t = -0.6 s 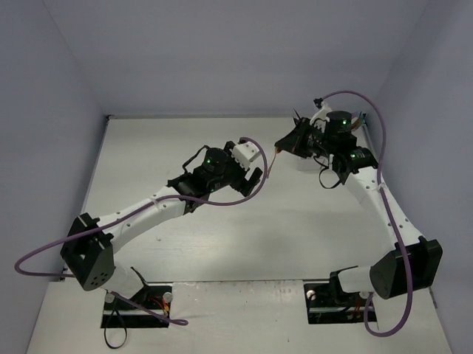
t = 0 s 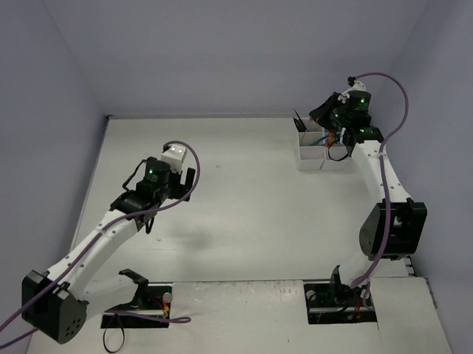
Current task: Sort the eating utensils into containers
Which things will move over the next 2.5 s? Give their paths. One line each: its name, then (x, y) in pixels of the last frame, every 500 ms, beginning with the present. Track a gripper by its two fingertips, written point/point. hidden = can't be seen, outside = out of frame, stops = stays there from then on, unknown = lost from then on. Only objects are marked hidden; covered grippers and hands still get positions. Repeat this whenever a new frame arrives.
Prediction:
copper-colored spoon: (307, 129) (305, 130) (309, 137) (316, 141) stops
robot's left gripper: (166, 178)/(189, 185) (159, 185)/(182, 191) (159, 185)/(182, 192) (160, 185)/(183, 192) (156, 181)/(180, 187) (150, 179)/(175, 184)
robot's right gripper: (311, 114)/(311, 114) (308, 117)/(308, 117) (310, 127)/(319, 134) (335, 115)/(360, 125) (363, 143)/(394, 154) (358, 159)/(389, 170)

